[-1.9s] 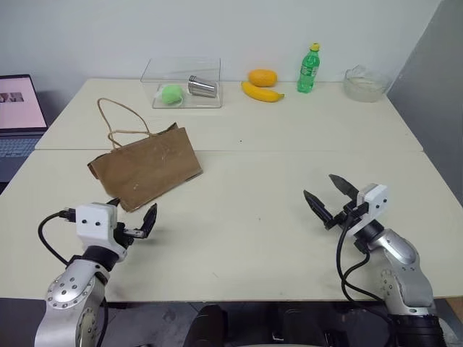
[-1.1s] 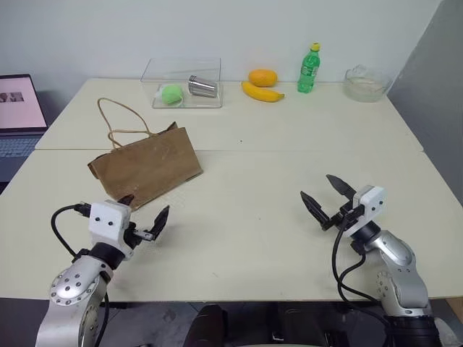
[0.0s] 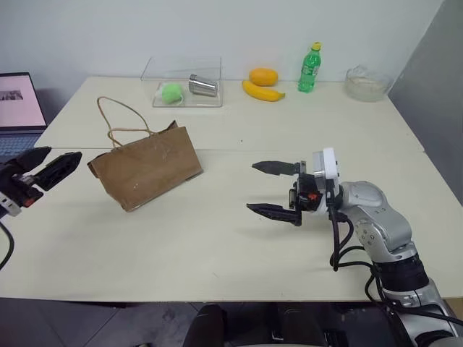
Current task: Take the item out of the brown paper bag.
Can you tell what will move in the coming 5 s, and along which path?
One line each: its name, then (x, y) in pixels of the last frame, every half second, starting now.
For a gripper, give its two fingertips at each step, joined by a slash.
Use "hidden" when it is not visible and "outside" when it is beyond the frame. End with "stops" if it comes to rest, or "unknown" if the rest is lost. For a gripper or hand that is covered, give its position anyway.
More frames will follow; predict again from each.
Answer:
brown paper bag: (144, 166) (144, 166) (144, 166) (144, 166) (144, 166) (144, 166) (149, 152) (192, 137) (217, 132) (226, 126) (234, 125)
left gripper: (51, 147)/(82, 153) (76, 135)/(103, 143) (77, 116)/(103, 127) (96, 127)/(120, 141) (100, 119)/(124, 131) (107, 109)/(117, 115) (134, 87)/(137, 91) (180, 64)/(183, 67) (222, 58)/(225, 61) (234, 50)/(237, 52) (238, 49)/(241, 52)
right gripper: (251, 166)/(246, 205) (250, 169)/(245, 210) (250, 173)/(245, 215) (249, 175)/(244, 217) (247, 174)/(243, 216) (247, 173)/(242, 215) (258, 176)/(252, 217) (276, 174)/(264, 210) (290, 171)/(273, 201) (297, 170)/(278, 198) (299, 169)/(279, 196)

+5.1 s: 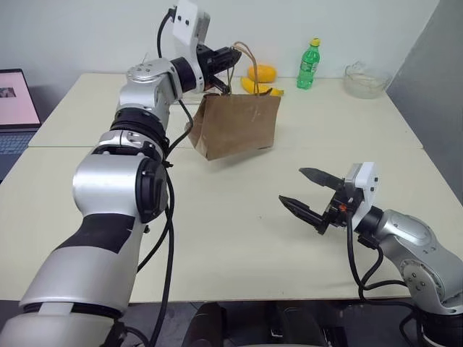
brown paper bag: (235, 125) (233, 130) (233, 135) (226, 140) (224, 142) (218, 143) (218, 143) (218, 143) (215, 145) (213, 148) (211, 153)
left gripper: (239, 50)/(242, 53) (242, 59)/(245, 62) (234, 71)/(237, 74) (220, 79)/(223, 82) (201, 84)/(216, 98) (171, 123)/(182, 140) (155, 162)/(158, 164) (167, 174)/(170, 176) (167, 175)/(169, 177) (171, 184)/(174, 186) (179, 200)/(182, 202)
right gripper: (299, 169)/(279, 196) (297, 169)/(277, 195) (295, 168)/(274, 195) (290, 165)/(270, 192) (284, 166)/(264, 195) (281, 159)/(262, 189) (255, 96)/(244, 121) (245, 105)/(236, 122) (244, 114)/(235, 132) (239, 132)/(236, 150) (239, 153)/(238, 164)

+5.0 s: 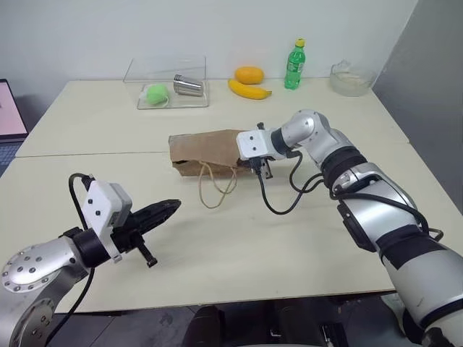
brown paper bag: (211, 153) (215, 177) (220, 185) (220, 185) (220, 185) (220, 185) (220, 185) (220, 185) (220, 184) (220, 181) (219, 177)
left gripper: (179, 200)/(182, 202) (184, 211)/(187, 214) (175, 207)/(181, 218) (200, 210)/(203, 239) (220, 213)/(218, 241) (225, 210)/(226, 235) (226, 209)/(229, 232) (225, 214)/(227, 228) (223, 213)/(224, 216) (219, 199)/(220, 202) (215, 185)/(216, 188)
right gripper: (239, 153)/(238, 164) (245, 180)/(246, 183) (245, 195)/(247, 200) (259, 219)/(260, 244) (265, 218)/(265, 241) (267, 220)/(266, 243) (269, 220)/(267, 243) (269, 223)/(267, 246) (261, 231)/(263, 254) (243, 236)/(244, 251) (225, 240)/(225, 248)

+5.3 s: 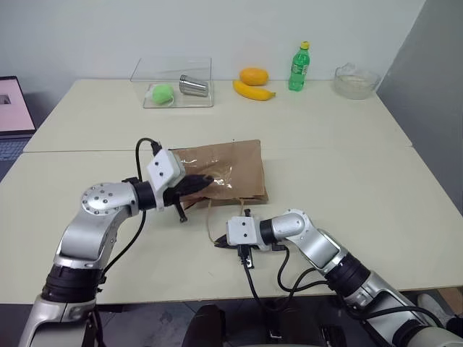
brown paper bag: (219, 175) (219, 171) (219, 168) (217, 167) (217, 169) (216, 170) (216, 169) (216, 170) (215, 168) (214, 164) (214, 163)
left gripper: (213, 177)/(214, 180) (200, 149)/(202, 152) (190, 127)/(192, 130) (186, 119)/(188, 121) (187, 119)/(190, 122) (189, 120)/(191, 123) (190, 118)/(192, 121) (190, 117)/(192, 120) (190, 119)/(192, 122) (189, 122)/(191, 124) (187, 122)/(190, 125)
right gripper: (214, 242)/(214, 246) (219, 239)/(219, 242) (224, 234)/(225, 238) (226, 230)/(227, 234) (236, 211)/(237, 227) (224, 189)/(220, 214) (209, 172)/(203, 197) (210, 161)/(206, 185) (212, 159)/(211, 181) (214, 157)/(215, 178) (218, 158)/(221, 178)

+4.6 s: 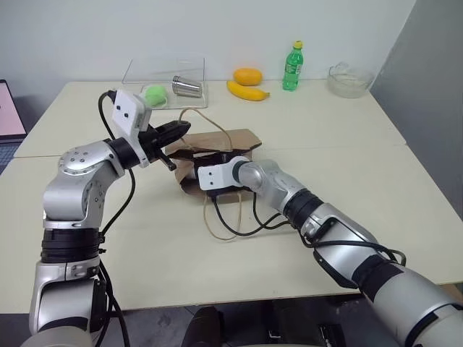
brown paper bag: (213, 163) (215, 163) (214, 167) (213, 174) (214, 176) (214, 174) stops
ketchup bottle: (218, 167) (220, 169) (220, 176) (222, 185) (225, 187) (224, 186) (223, 186) (222, 186) (216, 186) stops
right gripper: (214, 157)/(216, 178) (220, 158)/(222, 178) (217, 155)/(220, 169) (212, 148)/(213, 153) (224, 160)/(224, 173) (212, 167)/(219, 178) (210, 175)/(225, 181) (222, 181)/(233, 185) (222, 185)/(231, 188) (218, 187)/(228, 191) (206, 180)/(226, 191)

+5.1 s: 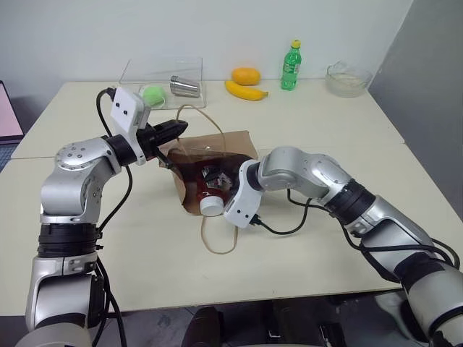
ketchup bottle: (213, 185) (205, 187) (206, 187) (205, 188) (204, 190) (203, 192) (204, 191) (200, 184) (252, 109) (302, 147) (308, 166)
right gripper: (203, 179)/(226, 192) (195, 179)/(218, 188) (196, 180)/(218, 190) (195, 181)/(217, 191) (194, 183)/(216, 192) (193, 185)/(215, 194) (192, 183)/(214, 198) (184, 171)/(206, 198) (254, 93)/(244, 132) (300, 135)/(305, 161) (305, 154)/(320, 173)

